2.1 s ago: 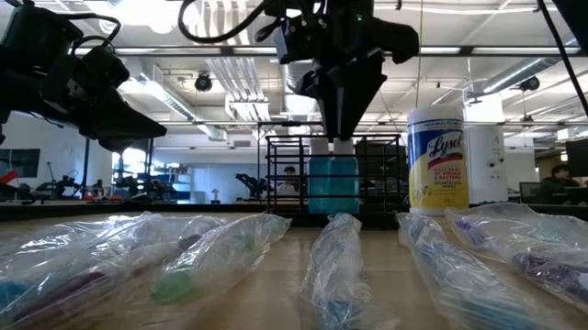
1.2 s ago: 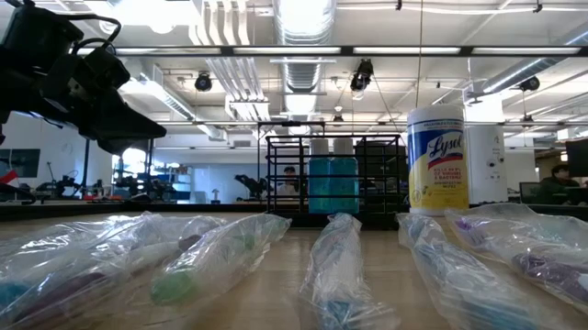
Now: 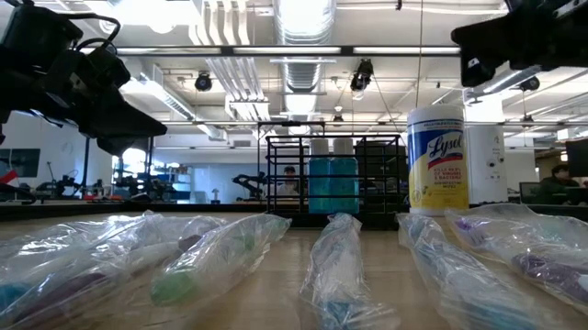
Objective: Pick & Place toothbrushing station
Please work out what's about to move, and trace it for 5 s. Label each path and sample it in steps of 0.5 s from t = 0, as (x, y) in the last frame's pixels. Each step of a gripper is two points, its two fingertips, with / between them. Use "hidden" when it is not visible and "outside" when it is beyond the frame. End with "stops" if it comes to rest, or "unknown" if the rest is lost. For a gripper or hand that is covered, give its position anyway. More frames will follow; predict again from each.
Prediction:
wrapped blue toothbrush: (78, 251) (78, 251) (78, 251) (78, 251) (78, 251) (78, 251) (78, 251) (71, 249) (71, 243) (76, 240) (82, 237)
robot's left gripper: (164, 131)/(163, 130) (164, 137)/(164, 136) (167, 144)/(167, 143) (184, 97)/(184, 97) (183, 66)/(183, 65) (167, 144)/(186, 116) (131, 186)/(161, 153) (152, 229)/(175, 224) (172, 217)/(177, 221) (164, 181)/(186, 176) (147, 240)/(166, 247)
robot's right gripper: (451, 35)/(451, 35) (474, 32)/(474, 32) (474, 34)/(474, 34) (475, 27)/(475, 27) (474, 35)/(474, 35) stops

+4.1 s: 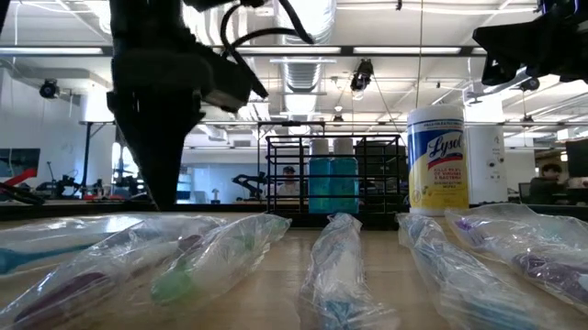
wrapped blue toothbrush: (72, 242) (77, 239) (83, 236) (91, 232) (124, 193) (204, 77) (236, 82) (269, 88) (296, 97) (298, 120) (298, 131)
robot's left gripper: (169, 206)/(173, 209) (158, 186)/(181, 181) (149, 251)/(166, 261) (149, 244)/(153, 249) (171, 199)/(171, 199) outside outside (270, 29)/(270, 29) (300, 65)/(300, 65) (306, 96)/(306, 96) (309, 116)/(309, 116)

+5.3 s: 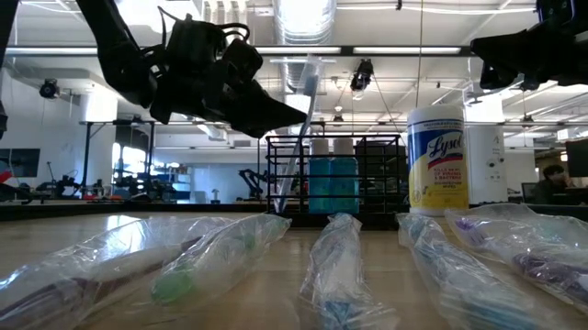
robot's left gripper: (308, 119)/(307, 118) (303, 116)/(298, 111) (262, 63)/(257, 51) (185, 77)/(184, 76) (172, 105)/(172, 105) (168, 112)/(168, 112) (179, 73)/(179, 73) (244, 47)/(244, 46) (352, 90)/(367, 72) (339, 190)/(387, 180) (322, 247)/(371, 251)

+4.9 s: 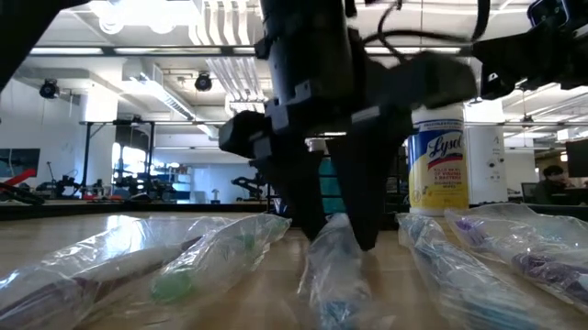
wrapped blue toothbrush: (336, 269) (286, 256) (240, 175) (196, 77) (155, 37) (153, 20) (219, 23) (256, 41) (282, 69) (286, 107) (288, 123)
wrapped green toothbrush: (220, 258) (199, 254) (194, 247) (194, 239) (194, 234) stops
wrapped purple toothbrush: (108, 269) (87, 259) (66, 246) (45, 233) (32, 225) stops
robot's left gripper: (323, 244)/(372, 247) (330, 243)/(353, 245) (384, 76)/(385, 76) outside outside outside outside (257, 5)/(257, 5) (285, 32)/(285, 32) (292, 69)/(292, 69) (296, 99)/(296, 99)
robot's right gripper: (471, 49)/(471, 49) (471, 49)/(471, 50) (470, 55)/(470, 55) (470, 55)/(470, 55) (469, 64)/(469, 64) (468, 46)/(468, 46) (470, 28)/(470, 28) (464, 37)/(464, 37) stops

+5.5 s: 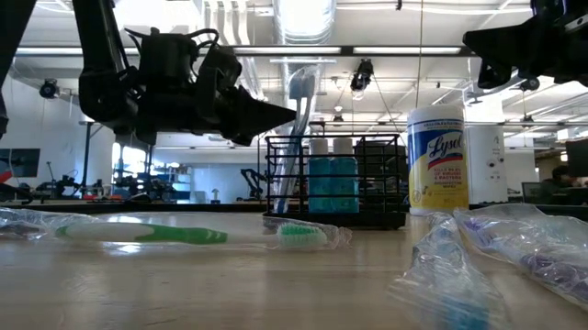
wrapped green toothbrush: (194, 234) (194, 234) (194, 234) (194, 234) (194, 234) (194, 234) (194, 234) (195, 233) (208, 228) (268, 67) (286, 23)
wrapped purple toothbrush: (32, 225) (32, 225) (32, 225) (32, 225) (32, 225) (32, 225) (32, 225) (33, 224) (43, 223) stops
robot's left gripper: (298, 119)/(298, 119) (297, 127)/(297, 127) (297, 120)/(295, 114) (263, 76)/(259, 63) (223, 71)/(223, 71) (185, 133)/(178, 125) (168, 195)/(140, 176) (160, 246)/(128, 247) (147, 246)/(141, 246) (251, 85)/(248, 82) (293, 1)/outside
robot's right gripper: (463, 39)/(463, 39) (463, 39)/(463, 39) (463, 39)/(463, 39) (463, 40)/(463, 40) (462, 43)/(462, 43) (461, 43)/(461, 44) (461, 41)/(461, 41) (462, 39)/(462, 39) (462, 39)/(462, 39) (462, 34)/(462, 35) (462, 25)/(459, 28)

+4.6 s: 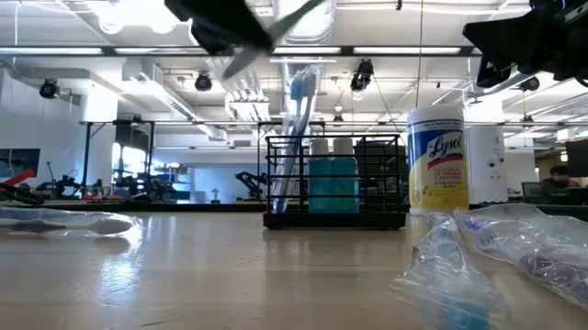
wrapped green toothbrush: (282, 27) (287, 22) (292, 16) (302, 10) (311, 15) (326, 19) (342, 21) (354, 31) (360, 52) (367, 73) (367, 94)
robot's left gripper: (275, 46)/(274, 43) (294, 5)/(294, 3) (296, 24)/(298, 23) outside (317, 10)/(318, 9) (323, 24)/(325, 23) (324, 28)/(327, 26) outside outside (174, 31)/(172, 27) (175, 31)/(172, 26)
robot's right gripper: (463, 31)/(463, 31) (463, 19)/(457, 25) outside/(419, 4) outside outside outside outside outside (374, 4)/(374, 4) (352, 51)/(352, 51) (360, 82)/(360, 83)

